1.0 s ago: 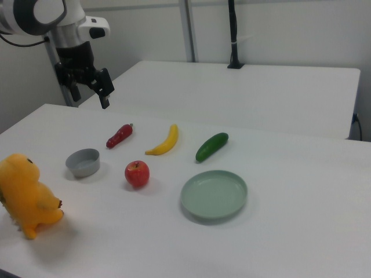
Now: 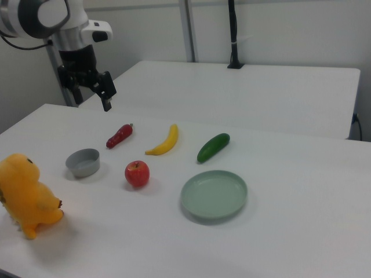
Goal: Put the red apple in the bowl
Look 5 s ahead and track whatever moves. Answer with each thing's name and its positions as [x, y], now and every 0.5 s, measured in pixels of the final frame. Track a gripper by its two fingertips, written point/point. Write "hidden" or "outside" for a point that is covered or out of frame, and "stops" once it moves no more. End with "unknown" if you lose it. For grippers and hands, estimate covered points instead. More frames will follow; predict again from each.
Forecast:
red apple: [137, 174] [137, 174] [137, 174] [137, 174] [137, 174] [137, 174] [137, 174] [136, 174] [129, 159] [120, 143] [112, 128]
gripper: [108, 110]/[82, 103] [123, 115]/[98, 109] [131, 130]/[107, 124] [138, 140]/[115, 135] [145, 151]/[122, 146] [150, 162]/[128, 157] [150, 169]/[128, 163] [147, 172]/[127, 169] [147, 172]/[129, 169] [145, 153]/[127, 151] [125, 128]/[106, 125]

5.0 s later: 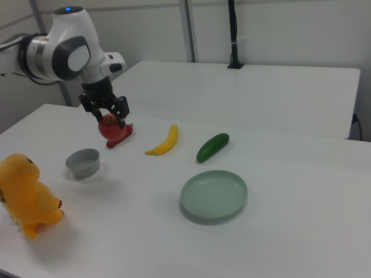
red apple: [112, 127] [83, 131] [77, 138] [78, 146] [80, 152] [80, 155] [80, 159] stops
gripper: [123, 126]/[103, 123] [87, 128]/[70, 124] [89, 139]/[73, 135] [90, 148]/[74, 144] [87, 149]/[71, 145] [88, 147]/[69, 142] [85, 140]/[65, 135] [78, 117]/[57, 111] [80, 104]/[60, 96] [100, 103]/[80, 93] [117, 107]/[91, 98]

